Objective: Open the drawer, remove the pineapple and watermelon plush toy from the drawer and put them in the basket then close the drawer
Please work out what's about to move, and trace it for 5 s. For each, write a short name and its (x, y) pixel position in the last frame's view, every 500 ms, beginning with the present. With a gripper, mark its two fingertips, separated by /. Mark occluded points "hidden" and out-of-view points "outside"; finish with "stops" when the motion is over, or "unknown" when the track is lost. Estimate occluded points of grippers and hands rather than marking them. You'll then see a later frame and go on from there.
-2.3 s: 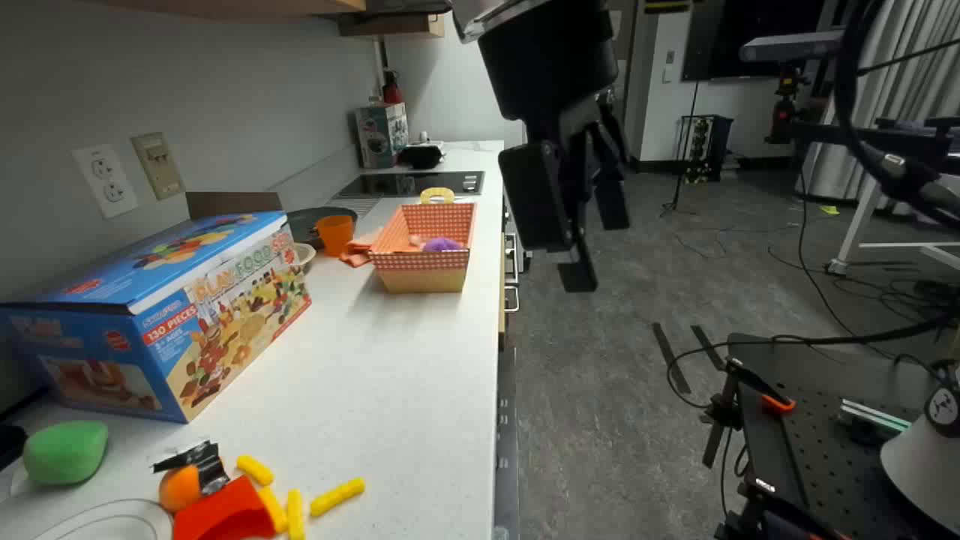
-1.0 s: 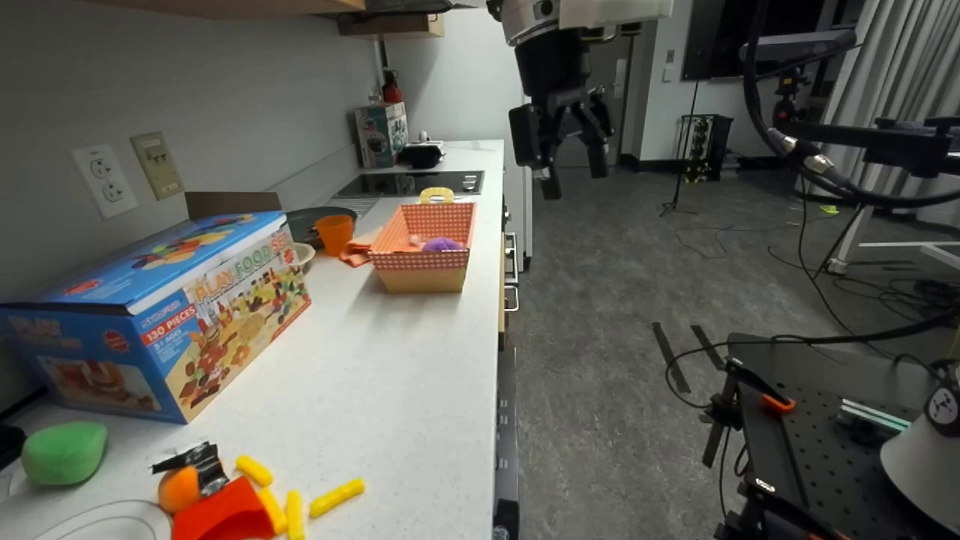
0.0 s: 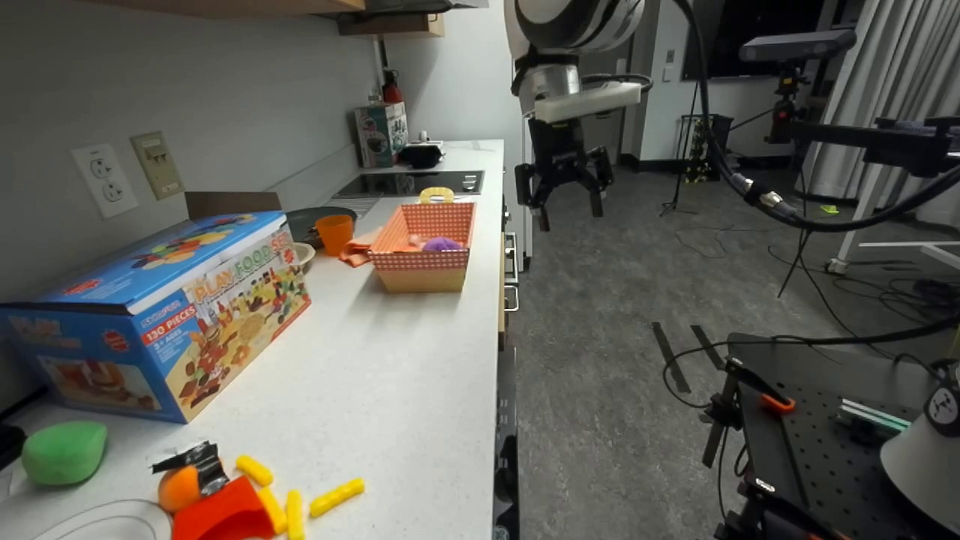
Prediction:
gripper: (597, 215)/(549, 229) (567, 243)/(522, 244) (563, 241)/(518, 241) (582, 269)/(542, 268) (585, 278)/(546, 277) (582, 278)/(545, 277) (564, 280)/(529, 279) (555, 289)/(520, 288) (552, 296)/(517, 295) (552, 299)/(516, 297) (549, 306)/(514, 300)

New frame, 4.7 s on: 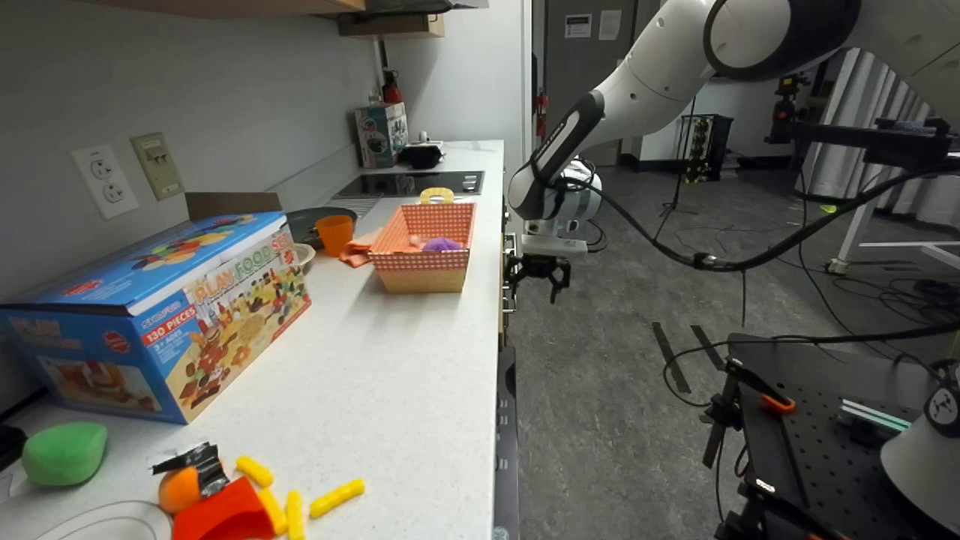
white drawer with wooden front: (502, 305) (502, 305) (502, 305) (519, 306) (535, 308) (549, 309) (554, 309) (552, 309) (541, 309) (531, 309) (527, 309)
pineapple plush toy: hidden hidden hidden hidden hidden (510, 297) (516, 297) (515, 297) (499, 297) (486, 297) hidden
gripper: (551, 300)/(516, 297) (548, 308)/(513, 300) (552, 307)/(516, 301) (576, 305)/(540, 300) (609, 304)/(573, 300) (636, 304)/(599, 299) (641, 304)/(605, 299) (639, 304)/(603, 299) (625, 300)/(592, 297) (589, 285)/(555, 280) (571, 280)/(537, 278)

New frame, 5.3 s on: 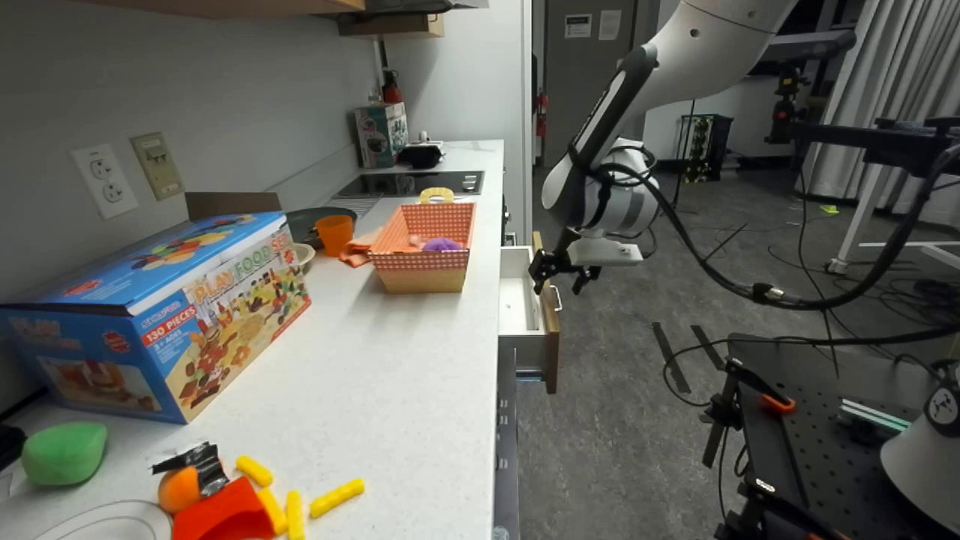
white drawer with wooden front: (525, 309) (534, 309) (556, 309) (571, 309) stops
pineapple plush toy: hidden (498, 297) (521, 297) (541, 297) stops
watermelon slice plush toy: hidden (509, 334) (536, 334) (560, 334) stops
gripper: (573, 291)/(538, 291) (587, 279)/(551, 284) (624, 262)/(588, 275) (644, 253)/(610, 272) (616, 242)/(583, 264) (599, 241)/(566, 263) (585, 245)/(555, 267) (578, 248)/(550, 268) (570, 271)/(542, 288) (568, 275)/(541, 293) (569, 279)/(542, 296)

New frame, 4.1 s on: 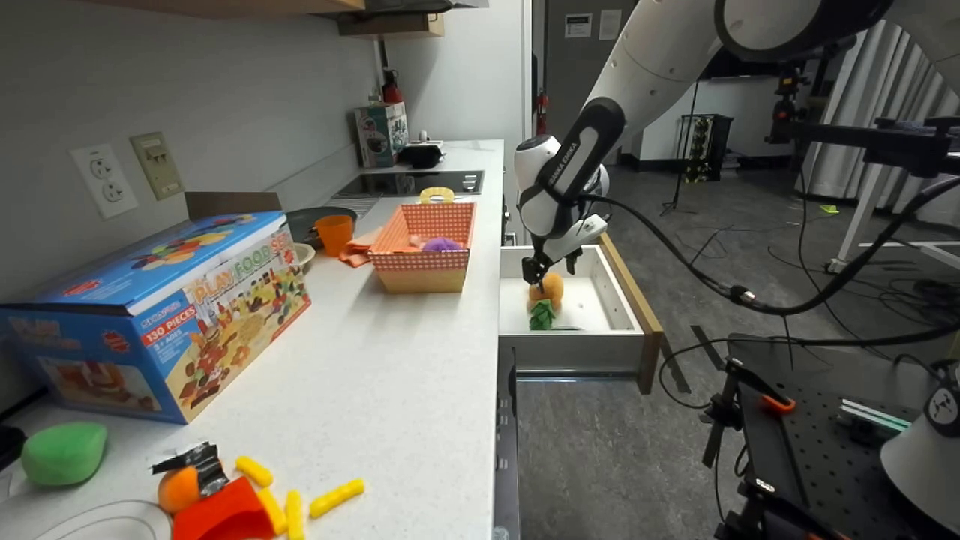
pineapple plush toy: (545, 297) (543, 298) (542, 298) (542, 296) (553, 266) (537, 227) (484, 194) (440, 192) (431, 213) (426, 225) (426, 225)
gripper: (570, 271)/(542, 289) (569, 276)/(541, 293) (568, 280)/(540, 297) (555, 290)/(541, 299) (564, 270)/(559, 273) (555, 218)/(551, 220) (491, 189)/(487, 190) (444, 195)/(438, 196) (457, 201)/(432, 207) (489, 199)/(458, 209) (516, 199)/(487, 215)

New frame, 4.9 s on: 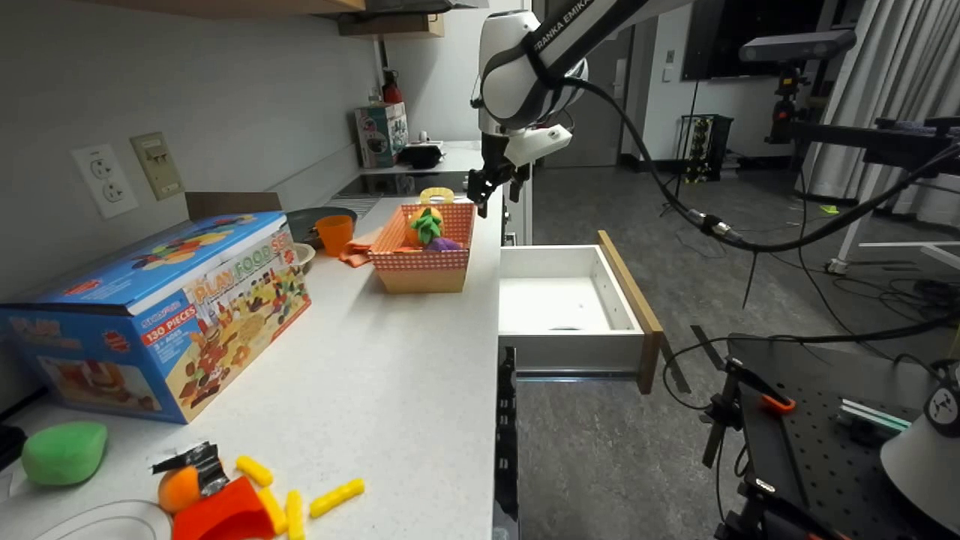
watermelon slice plush toy: (564, 334) (564, 334) (564, 334) (564, 334) (564, 334) (564, 334) (564, 334) (564, 334) (564, 334) (564, 331) (566, 284)
gripper: (513, 199)/(484, 214) (517, 201)/(489, 217) (542, 212)/(516, 230) (598, 263)/(581, 281) (595, 269)/(578, 287) (591, 275)/(578, 293) (582, 296)/(577, 313) (580, 313)/(579, 329) (576, 322)/(574, 339) (573, 333)/(572, 341) (579, 293)/(579, 295)

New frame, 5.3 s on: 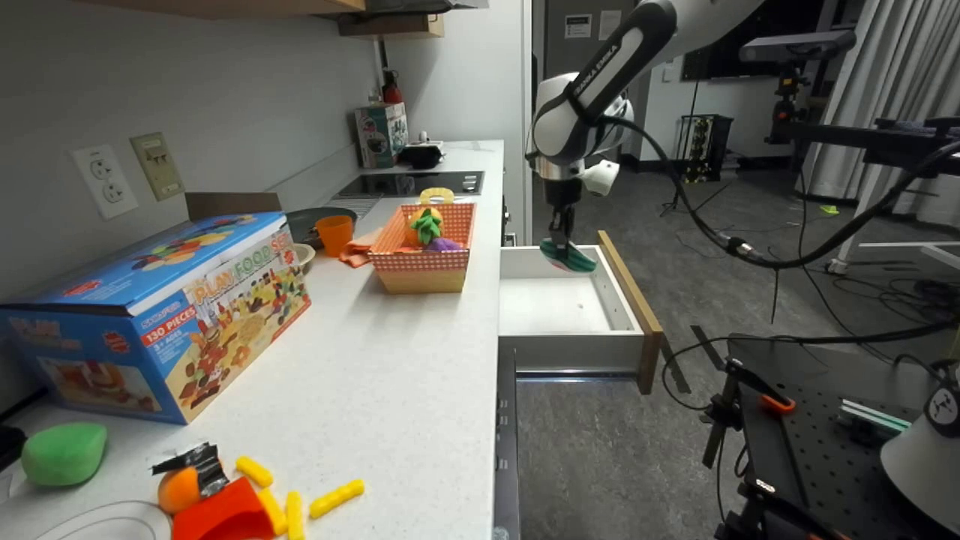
white drawer with wooden front: (573, 309) (573, 309) (573, 309) (573, 309) (573, 309) (573, 309) (573, 309) (573, 309) (573, 309) (557, 309) (542, 309)
watermelon slice plush toy: (567, 258) (506, 222) (444, 187) (414, 200) (405, 246) stops
gripper: (565, 254)/(564, 256) (504, 192)/(503, 193) (432, 164)/(429, 165) (425, 169)/(407, 177) (453, 174)/(427, 187) (519, 187)/(501, 211) (591, 205)/(580, 233) (652, 233)/(646, 259) (647, 258)/(647, 283) (630, 275)/(631, 295) (591, 282)/(593, 299)

